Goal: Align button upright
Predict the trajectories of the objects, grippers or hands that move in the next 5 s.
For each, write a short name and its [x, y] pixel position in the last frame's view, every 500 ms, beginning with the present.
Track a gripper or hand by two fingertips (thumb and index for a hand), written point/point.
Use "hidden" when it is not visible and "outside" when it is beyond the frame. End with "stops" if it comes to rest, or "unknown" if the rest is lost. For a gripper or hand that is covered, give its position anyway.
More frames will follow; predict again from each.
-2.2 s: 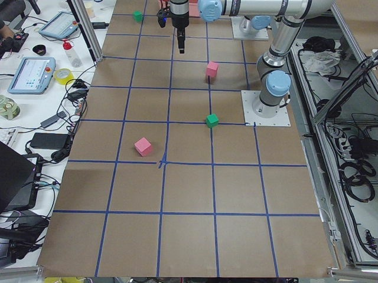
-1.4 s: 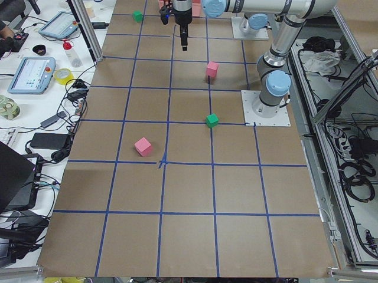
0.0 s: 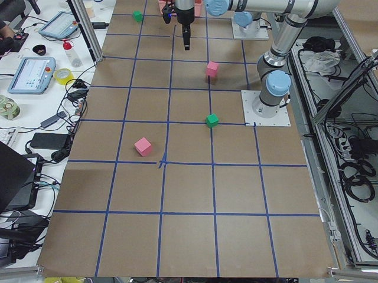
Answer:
robot's right gripper: outside [177, 1]/outside [177, 2]/outside [176, 5]/outside [175, 6]/[176, 0] stops

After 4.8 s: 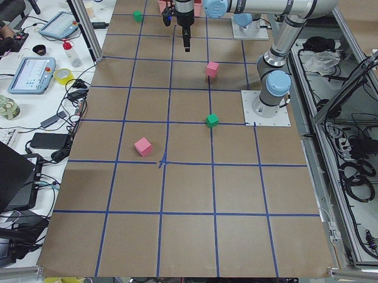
robot's right gripper: [176, 8]/[176, 1] [173, 8]/[174, 2] [173, 8]/[174, 2] [174, 6]/outside [176, 6]/outside [177, 6]/outside [177, 7]/outside [176, 8]/[176, 1] [176, 7]/[176, 4] [176, 2]/outside outside

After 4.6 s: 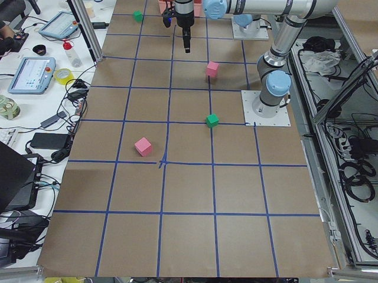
robot's left gripper: [188, 53]/[188, 41] [188, 53]/[187, 42] [188, 54]/[187, 42] [187, 53]/[187, 42] [187, 54]/[187, 42] [187, 54]/[187, 42] [187, 54]/[187, 42] [187, 54]/[186, 42] [183, 55]/[183, 44] [182, 57]/[181, 45] [176, 59]/[175, 47]
robot's right gripper: [176, 1]/outside outside [167, 9]/[166, 6] [168, 43]/[168, 40] [171, 60]/[170, 56] [171, 62]/[171, 58] [171, 61]/[170, 55] [168, 42]/[168, 34] [175, 6]/outside outside outside

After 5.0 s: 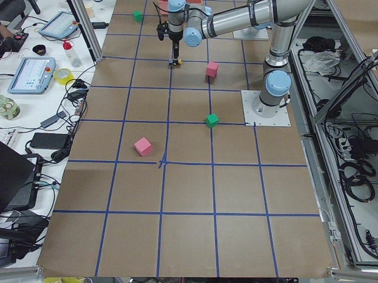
black push button with yellow cap: [175, 62] [175, 62] [175, 62] [175, 62] [175, 62] [176, 61] [177, 60] hidden hidden [179, 46] [179, 47]
human hand: outside outside [31, 17]/[33, 20] [33, 18]/[35, 22] [35, 20]/[37, 23] [35, 20]/[37, 24] [34, 19]/[36, 24] [34, 19]/[36, 24] [35, 20]/[37, 24] [37, 20]/[39, 25] [38, 21]/[40, 26]
robot's left gripper: [176, 59]/[175, 47] [177, 63]/[176, 51] [180, 66]/[179, 55] [181, 68]/[180, 57] [179, 68]/[178, 58] [180, 66]/[180, 61] [183, 62]/[181, 57] [183, 53]/[179, 49] [181, 46]/[176, 43] [185, 47]/[179, 44] [186, 49]/[180, 47]

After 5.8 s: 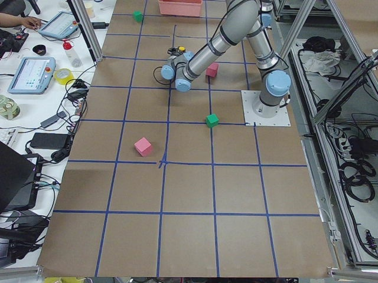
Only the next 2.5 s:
robot's left gripper: [185, 50]/[179, 48] [186, 51]/[177, 48] [183, 53]/[173, 48] [177, 55]/[166, 49] [173, 66]/[164, 56] [173, 56]/[168, 44]

